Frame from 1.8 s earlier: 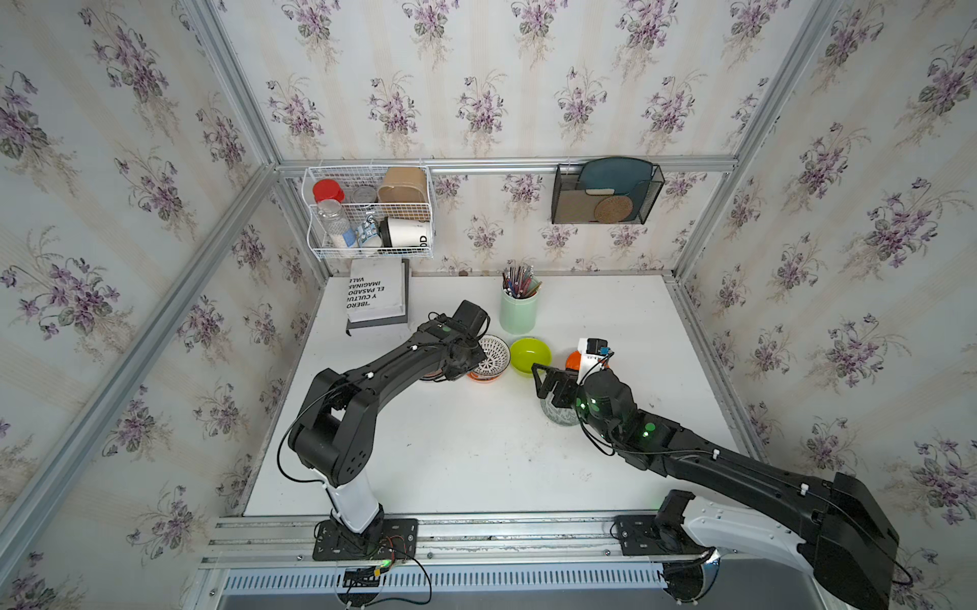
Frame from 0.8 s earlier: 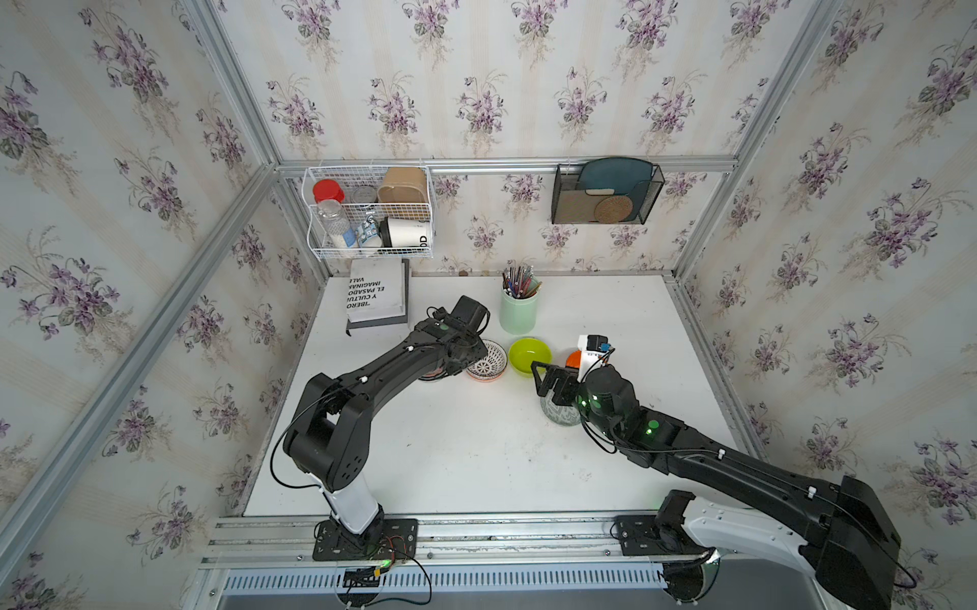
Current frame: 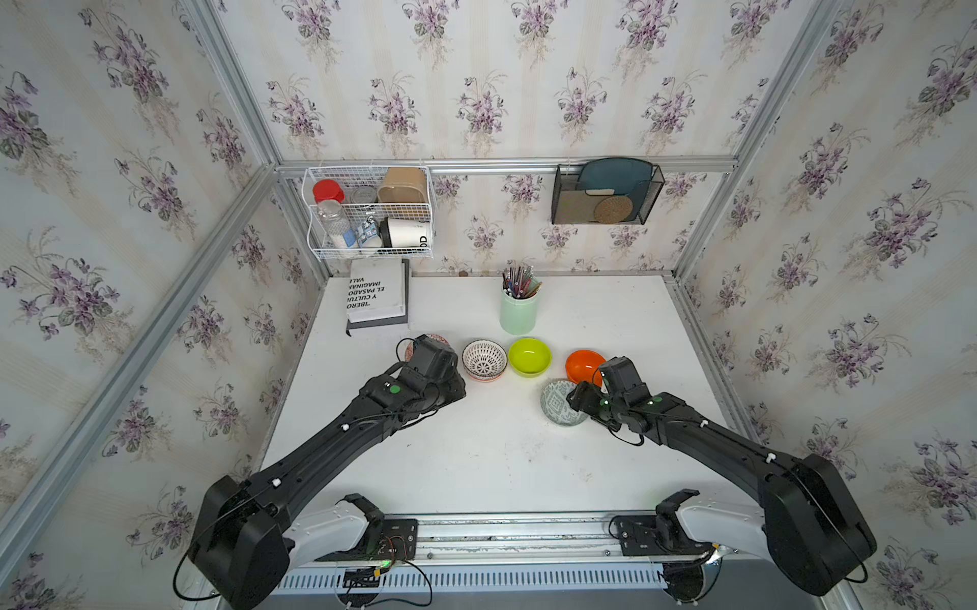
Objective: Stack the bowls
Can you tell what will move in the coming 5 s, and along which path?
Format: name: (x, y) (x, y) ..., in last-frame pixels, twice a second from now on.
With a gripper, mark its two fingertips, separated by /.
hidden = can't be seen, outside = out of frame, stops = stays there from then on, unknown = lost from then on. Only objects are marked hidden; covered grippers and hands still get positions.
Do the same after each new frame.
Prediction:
grey-green patterned bowl: (563, 403) (563, 403) (560, 398) (540, 393) (505, 348) (487, 341) (484, 350) stops
robot's left gripper: (450, 388)/(464, 382) (453, 393)/(466, 388) (448, 392)/(461, 387) (442, 392)/(465, 383) (429, 385)/(459, 377) stops
robot's right gripper: (568, 397)/(593, 411) (576, 404)/(590, 411) (580, 405)/(581, 406) (560, 398)/(563, 400) (525, 352)/(528, 352) (503, 343)/(506, 344) (502, 350)/(505, 350) (503, 355)/(506, 356) (502, 355)/(507, 355) (493, 345)/(509, 347) (503, 349)/(510, 350)

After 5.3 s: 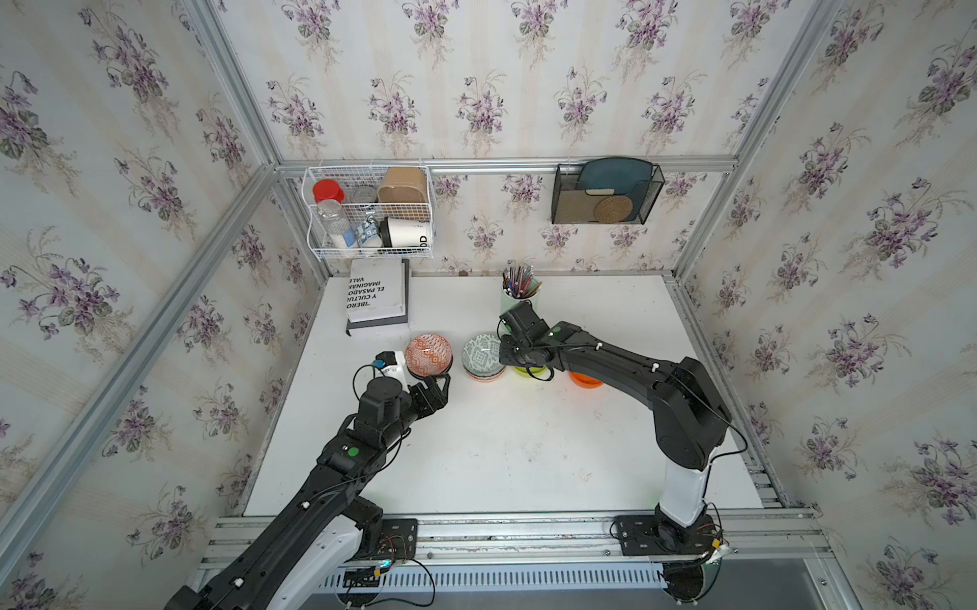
orange bowl: (588, 368) (588, 368) (588, 368) (588, 368) (588, 368) (588, 368) (586, 366) (582, 355) (570, 343) (557, 340) (547, 346)
robot's right gripper: (506, 354)/(511, 354) (506, 347)/(515, 348) (538, 351)/(552, 355) (566, 341)/(579, 347) (594, 361)/(613, 372) (593, 368)/(609, 377) (597, 373)/(605, 378) (601, 367)/(604, 369) (582, 346)/(585, 347) (560, 350)/(563, 351) (546, 353)/(549, 353)

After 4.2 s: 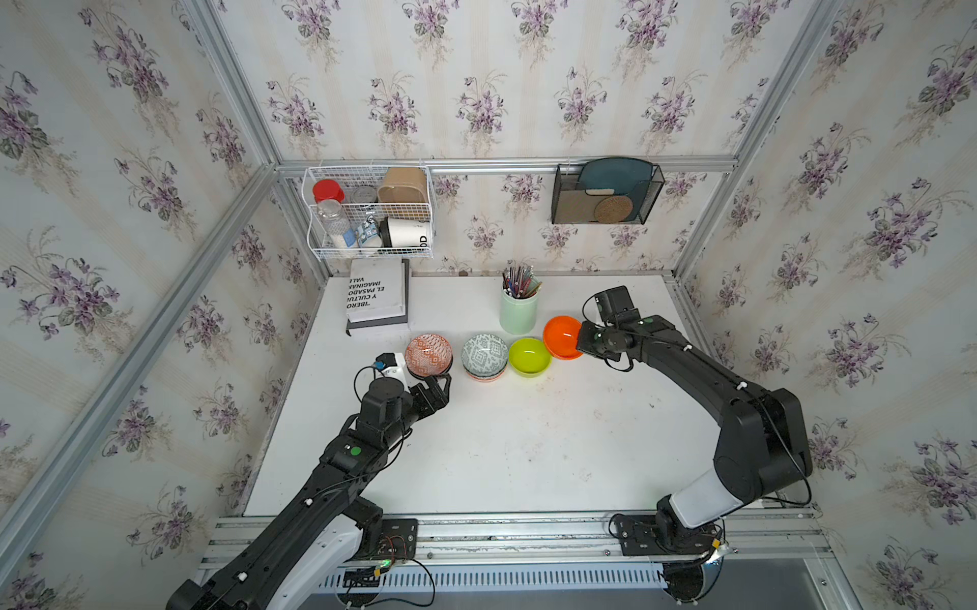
orange bowl: (563, 337) (553, 342) (543, 348) (535, 351) (536, 347) (533, 349) (530, 351) stops
robot's right gripper: (579, 344)/(583, 345) (552, 360)/(556, 360) (542, 351)/(545, 352) (556, 354)/(559, 355) (553, 348)/(556, 349) (551, 351)/(554, 352) (549, 351)/(552, 351) (549, 353)/(552, 353) (542, 353)/(547, 354) (541, 344)/(552, 346) (547, 355)/(551, 355)

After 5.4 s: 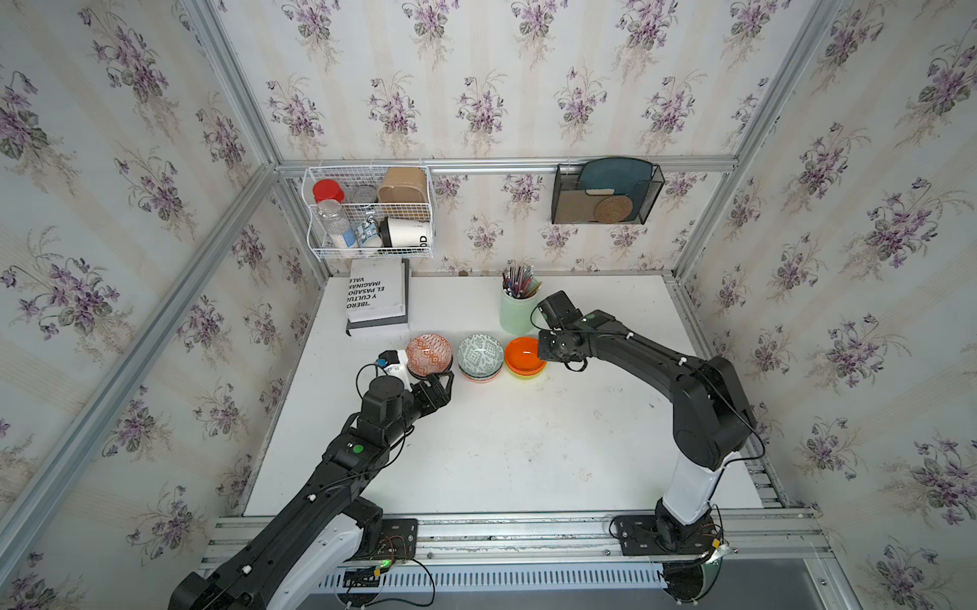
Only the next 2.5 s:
robot's left gripper: (427, 385)/(452, 374) (407, 341)/(440, 330) (351, 358)/(390, 350) (359, 364)/(394, 359) (362, 354)/(398, 350) (362, 353)/(398, 350)
robot's right gripper: (547, 352)/(552, 352) (583, 343)/(623, 351) (615, 364)/(658, 370) (631, 368)/(674, 375) (626, 350)/(667, 356) (626, 350)/(667, 356)

